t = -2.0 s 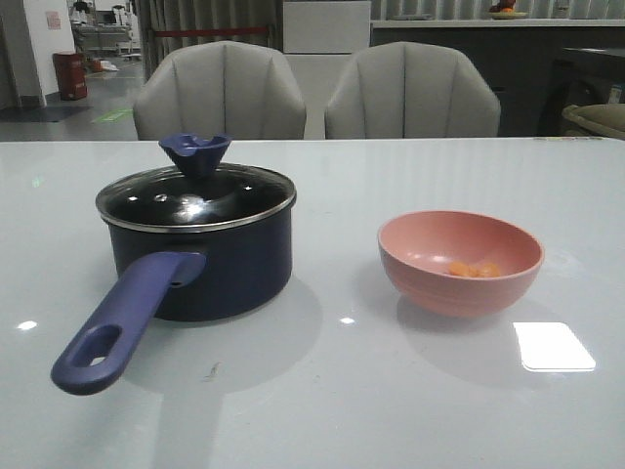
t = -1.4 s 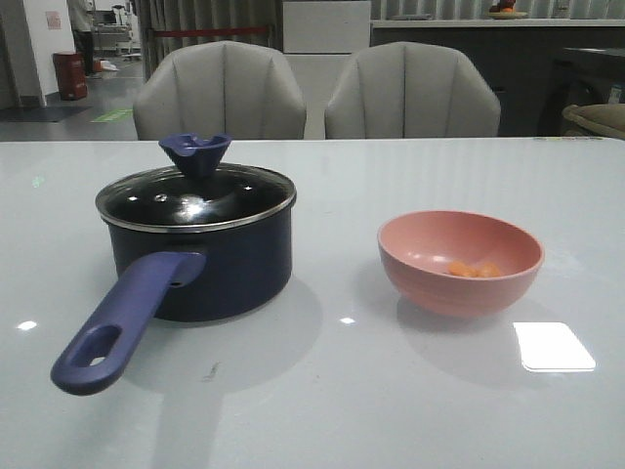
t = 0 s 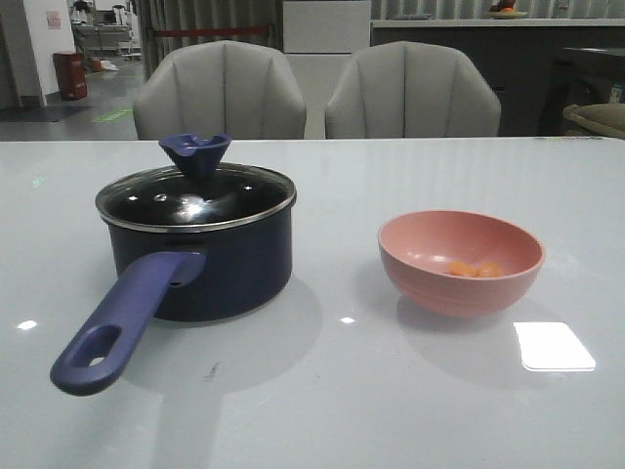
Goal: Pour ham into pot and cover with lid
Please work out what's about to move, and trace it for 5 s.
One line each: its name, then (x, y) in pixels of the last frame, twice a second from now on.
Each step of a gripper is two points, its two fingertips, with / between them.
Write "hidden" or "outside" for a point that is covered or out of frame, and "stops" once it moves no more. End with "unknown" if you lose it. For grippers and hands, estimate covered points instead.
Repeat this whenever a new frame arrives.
glass lid with blue knob: (196, 191) (196, 191) (196, 191) (196, 191) (196, 191) (196, 191) (196, 191) (179, 183) (97, 140) (28, 132) (10, 264)
robot's left gripper: outside outside outside outside (127, 74)/(189, 62) (183, 134)/(242, 134) (183, 158)/(240, 159) (191, 171)/(237, 173) (164, 108)/(210, 111) outside/(10, 114) outside

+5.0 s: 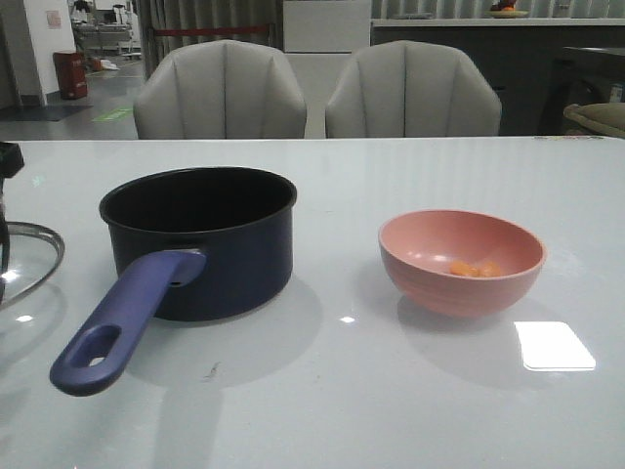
glass lid with blue knob: (10, 264) (12, 293) (14, 254) (10, 297) (10, 296) (10, 300) stops
robot's left gripper: outside outside outside/(3, 241) outside outside outside/(2, 308) outside outside outside outside outside

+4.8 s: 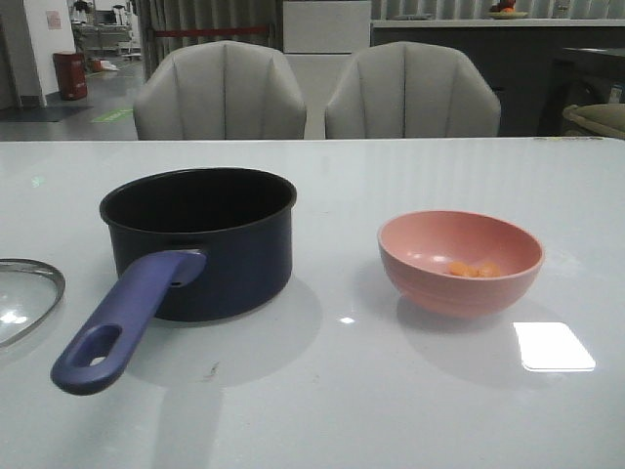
pink bowl: (461, 262) (461, 262) (461, 262) (461, 262) (455, 258) (366, 159) (205, 66) (162, 59) (161, 99) (178, 94) (194, 70)
orange ham slices: (475, 272) (475, 272) (475, 272) (475, 272) (466, 267) (371, 169) (210, 95) (170, 111) (182, 170) hidden hidden
robot's right gripper: outside outside (597, 163)/outside (497, 250)/(554, 253) (499, 253)/(520, 255) (418, 157)/(435, 157) (248, 54)/(265, 51) (202, 46)/(219, 42) (199, 57)/(212, 41) (205, 82)/(218, 67) (228, 61)/(247, 59)

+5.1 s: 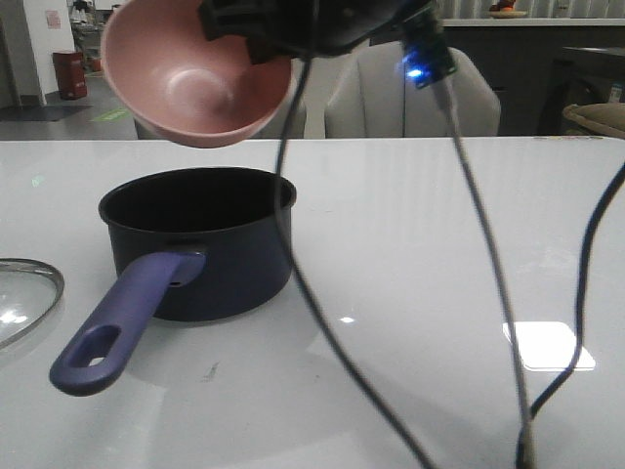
pink bowl: (196, 65) (424, 140) (479, 260) (483, 266) stops
robot's right gripper: (249, 59)/(267, 57) (457, 126)/(473, 124) (521, 243)/(542, 242) (511, 185)/(562, 183) outside outside outside stops

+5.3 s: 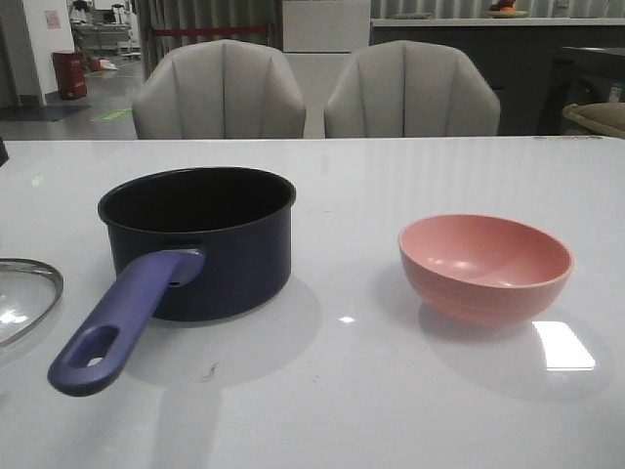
glass lid with blue knob: (10, 301) (10, 301) (10, 301) (10, 301) (11, 282) (70, 180) (150, 155) (188, 178) (193, 186) (195, 189) (196, 191)
robot's left gripper: outside outside outside/(1, 260) outside outside (22, 118)/(73, 115) (165, 139)/(207, 138) (190, 161)/(231, 162) (188, 164)/(232, 166) (184, 158)/(236, 160) (119, 48)/(179, 48)

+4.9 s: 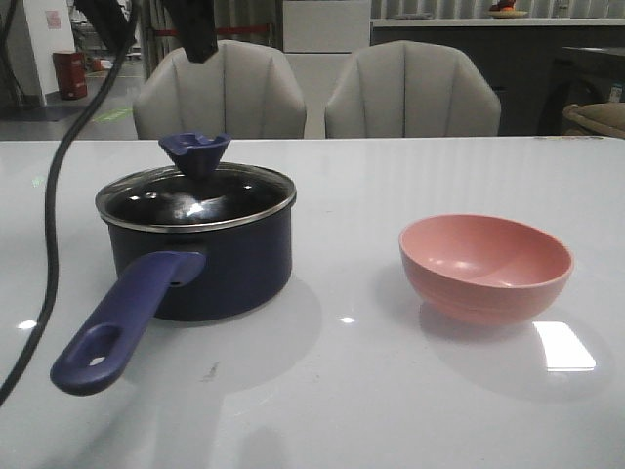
robot's left gripper: (143, 67)/(201, 68) (8, 34)/(80, 36) outside outside outside outside outside stops

